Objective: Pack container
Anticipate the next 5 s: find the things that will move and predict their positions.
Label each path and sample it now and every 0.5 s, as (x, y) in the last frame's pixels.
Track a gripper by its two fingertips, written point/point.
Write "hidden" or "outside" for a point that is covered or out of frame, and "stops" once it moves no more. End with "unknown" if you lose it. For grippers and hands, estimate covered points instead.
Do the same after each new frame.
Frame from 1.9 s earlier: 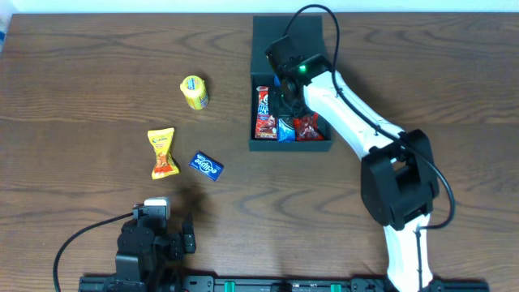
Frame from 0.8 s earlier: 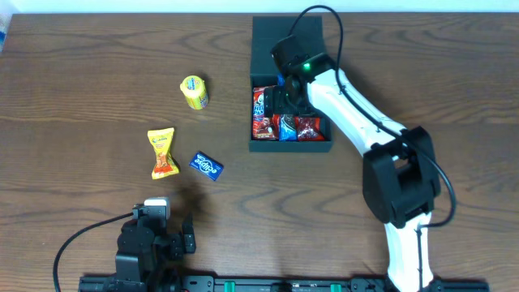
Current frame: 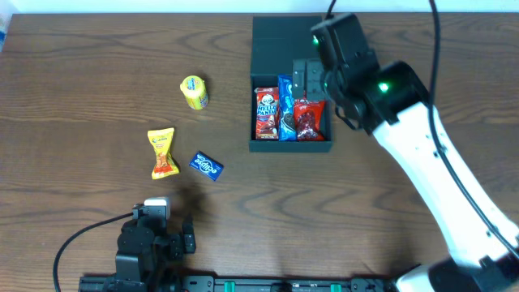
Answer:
left gripper: (142, 232)/(185, 234) (142, 232)/(185, 234) (142, 232)/(185, 234) (142, 232)/(185, 234) (142, 232)/(185, 234) (143, 231)/(186, 233) (149, 219)/(194, 223) (160, 190)/(206, 191) (177, 183)/(219, 163) (185, 181)/(215, 152) (187, 175)/(213, 147)
right gripper: (302, 84)/(337, 82) (347, 128)/(386, 128) (378, 164)/(420, 169) (369, 181)/(413, 182) stops

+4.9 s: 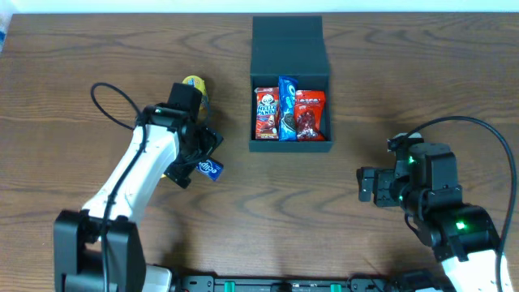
blue Eclipse gum pack: (206, 165) (206, 165) (206, 165) (206, 166) (206, 168) (207, 164) (209, 151) (246, 124) (259, 117) (265, 115) (268, 114)
left gripper: (186, 174)/(212, 146) (190, 175)/(215, 149) (191, 175)/(216, 149) (195, 174)/(213, 153) (199, 173)/(210, 158) (200, 169)/(211, 154) (202, 155)/(215, 141) (245, 129)/(251, 113) (256, 119)/(265, 109) (259, 114)/(274, 111) (260, 111)/(278, 113)

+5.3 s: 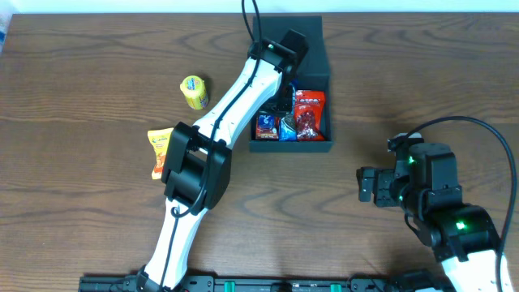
left gripper: (259, 112)/(277, 113) (259, 112)/(277, 113) (255, 110)/(278, 113) (253, 110)/(281, 112) (248, 91)/(275, 95) (214, 120)/(241, 127) (178, 155)/(207, 159) (166, 155)/(197, 157) (172, 139)/(207, 140) (174, 125)/(212, 126) (177, 112)/(217, 111)

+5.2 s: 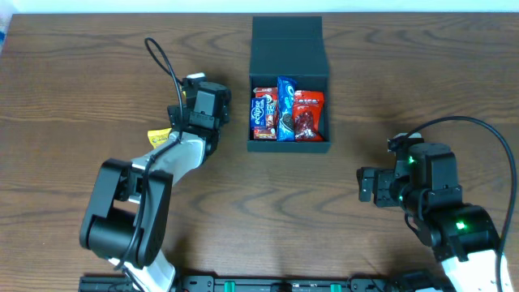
yellow candy bottle: (195, 92) hidden (194, 92) (193, 91) (193, 91) hidden hidden hidden (319, 131) (321, 128) (316, 129)
left gripper: (178, 107)/(219, 105) (177, 102)/(219, 99) (181, 98)/(215, 96) (184, 96)/(207, 95) (187, 97)/(210, 97) (201, 105)/(223, 109) (234, 119)/(257, 125) (274, 124)/(297, 128) (307, 126)/(331, 127) (310, 124)/(333, 124) (305, 125)/(327, 125)

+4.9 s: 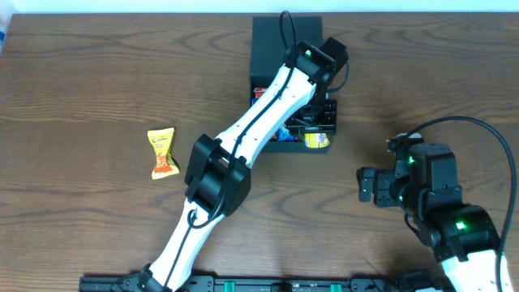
left gripper: (305, 126)/(328, 126) (303, 124)/(326, 124) (301, 123)/(327, 123) (298, 122)/(330, 122) (298, 117)/(333, 118) (263, 116)/(300, 121) (213, 144)/(249, 151) (175, 164)/(213, 167) (157, 161)/(195, 158) (154, 155)/(191, 148) (156, 155)/(192, 147)

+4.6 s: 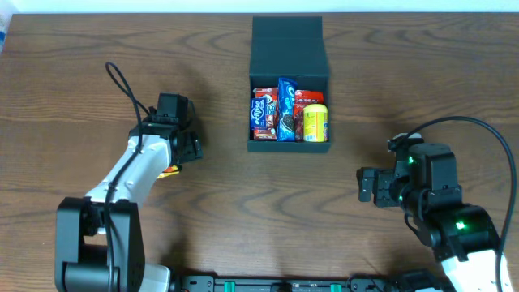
yellow and orange snack packet: (163, 152) (163, 152) (163, 152) (165, 152) (166, 152) (168, 152) (168, 151) (169, 152) (180, 145) (216, 121) (264, 98)
left gripper: (155, 155)/(191, 148) (156, 155)/(192, 147) (153, 157)/(188, 149) (156, 156)/(184, 150) (160, 156)/(179, 150) (162, 155)/(175, 151) (162, 154)/(174, 150) (163, 155)/(176, 151) (174, 147)/(186, 144) (211, 122)/(223, 121) (259, 97)/(271, 100)

